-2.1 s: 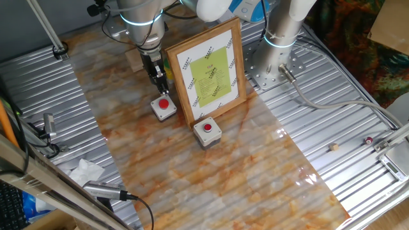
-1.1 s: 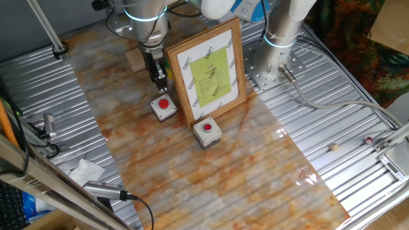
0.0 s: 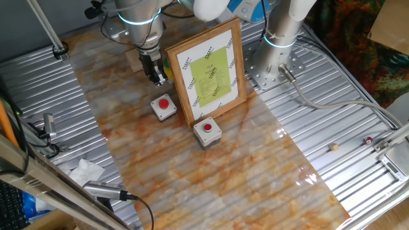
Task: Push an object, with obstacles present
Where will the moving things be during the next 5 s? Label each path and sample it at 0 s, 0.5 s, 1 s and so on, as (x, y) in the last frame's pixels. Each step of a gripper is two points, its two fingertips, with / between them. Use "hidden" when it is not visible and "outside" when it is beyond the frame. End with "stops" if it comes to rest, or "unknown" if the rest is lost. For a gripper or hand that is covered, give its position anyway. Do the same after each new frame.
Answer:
gripper: (156, 85)/(156, 85) (157, 84)/(157, 84) (156, 79)/(156, 79) (154, 71)/(154, 71) (154, 64)/(154, 64) (153, 57)/(153, 57) stops

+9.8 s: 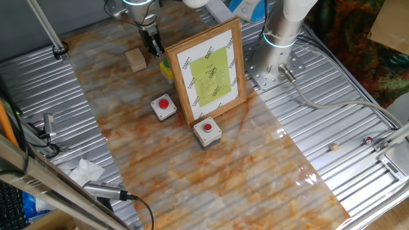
gripper: (155, 57)/(155, 57) (155, 57)/(155, 57) (155, 46)/(155, 46) (154, 36)/(154, 36) (153, 34)/(153, 34) (152, 38)/(152, 38) (152, 41)/(152, 41) (152, 44)/(152, 44) (150, 47)/(150, 47) (148, 49)/(148, 49) (146, 52)/(146, 52)

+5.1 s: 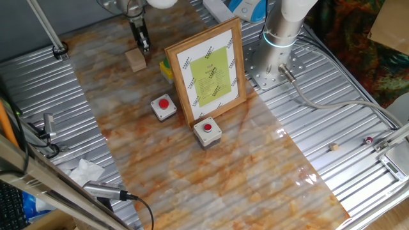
wooden block: (135, 59) (135, 59) (135, 59) (134, 60) (131, 61) (128, 62) (125, 64) stops
gripper: (146, 54)/(146, 54) (146, 55)/(146, 55) (145, 56)/(145, 56) (143, 57)/(143, 57) (139, 57)/(139, 57) (135, 58)/(135, 58) (132, 59)/(132, 59) (131, 59)/(131, 59) (130, 58)/(130, 58) (135, 53)/(135, 53) (135, 45)/(135, 45)

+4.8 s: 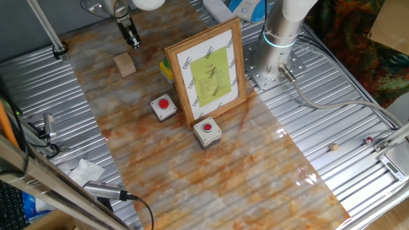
gripper: (136, 49)/(136, 49) (135, 44)/(135, 44) (135, 44)/(135, 44) (135, 41)/(135, 41) (131, 43)/(131, 43) stops

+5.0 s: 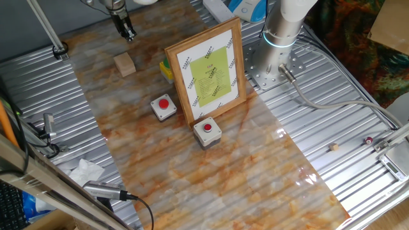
gripper: (129, 44)/(129, 44) (124, 45)/(124, 45) (119, 49)/(119, 49) (118, 54)/(118, 54) (118, 56)/(118, 56) (118, 58)/(118, 58) (117, 61)/(117, 61) (118, 62)/(118, 62) stops

